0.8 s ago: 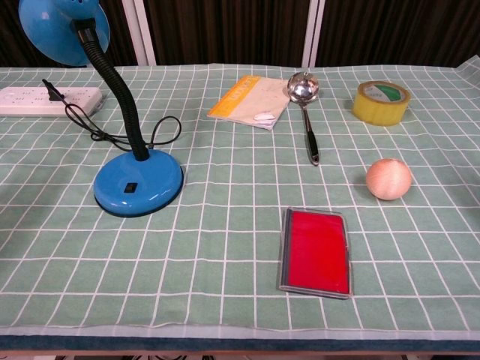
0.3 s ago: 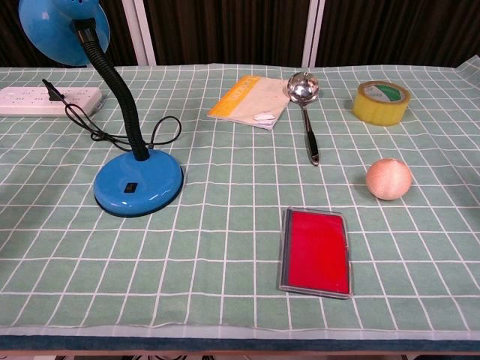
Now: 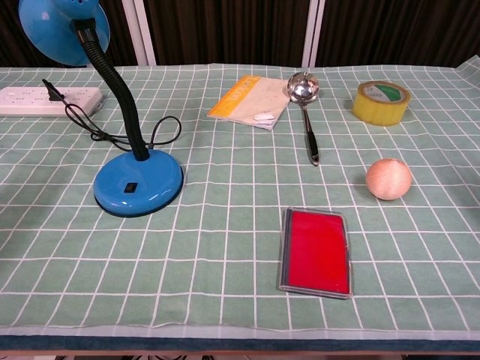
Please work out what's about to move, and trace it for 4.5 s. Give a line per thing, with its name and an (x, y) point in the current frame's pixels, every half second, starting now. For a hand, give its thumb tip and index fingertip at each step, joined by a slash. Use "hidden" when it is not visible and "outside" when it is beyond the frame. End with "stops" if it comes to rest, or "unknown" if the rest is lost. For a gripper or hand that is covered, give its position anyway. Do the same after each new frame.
left robot hand: outside outside (0, 154)/(11, 97) (53, 180)/(101, 162) (73, 193)/(117, 179) (82, 197)/(125, 184) (90, 200)/(133, 188) (91, 202)/(134, 191) (64, 159)/(95, 112) outside

